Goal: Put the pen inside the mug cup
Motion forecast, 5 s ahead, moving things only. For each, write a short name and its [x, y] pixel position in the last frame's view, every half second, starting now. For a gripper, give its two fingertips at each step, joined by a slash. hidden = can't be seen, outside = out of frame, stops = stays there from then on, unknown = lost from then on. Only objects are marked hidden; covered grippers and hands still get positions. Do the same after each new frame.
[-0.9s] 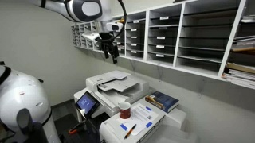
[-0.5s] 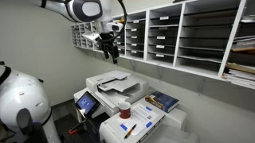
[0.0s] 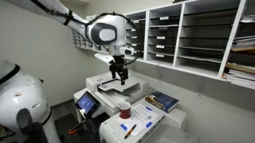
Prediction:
orange and black pen: [130, 131] [130, 131] [130, 131] [130, 131] [130, 131] [131, 131] [131, 132] [130, 133] [132, 136] [134, 139] [133, 139]
gripper: [123, 83]/[114, 78] [131, 105]/[121, 98] [132, 116]/[122, 109] [133, 118]/[123, 111] [137, 130]/[127, 123] [138, 135]/[133, 131] [135, 132]/[134, 132] [139, 133]/[132, 129] [138, 130]/[128, 124] [139, 135]/[129, 127] [137, 139]/[127, 131]

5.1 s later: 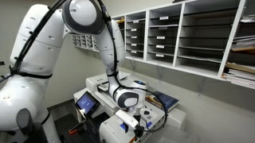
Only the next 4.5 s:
orange and black pen: [133, 139] [131, 139] [130, 139] [130, 137] [129, 128] [124, 117] [118, 106] [120, 105] [123, 106] [125, 107]
gripper: [136, 140]/[127, 132] [133, 140]/[128, 136] [132, 139]/[130, 138] [133, 137]/[131, 136] [130, 128]/[129, 127] [121, 116]/[120, 114] [118, 108]/[117, 106] [119, 105]/[119, 103] [121, 105]/[121, 104] [127, 107]/[127, 101]

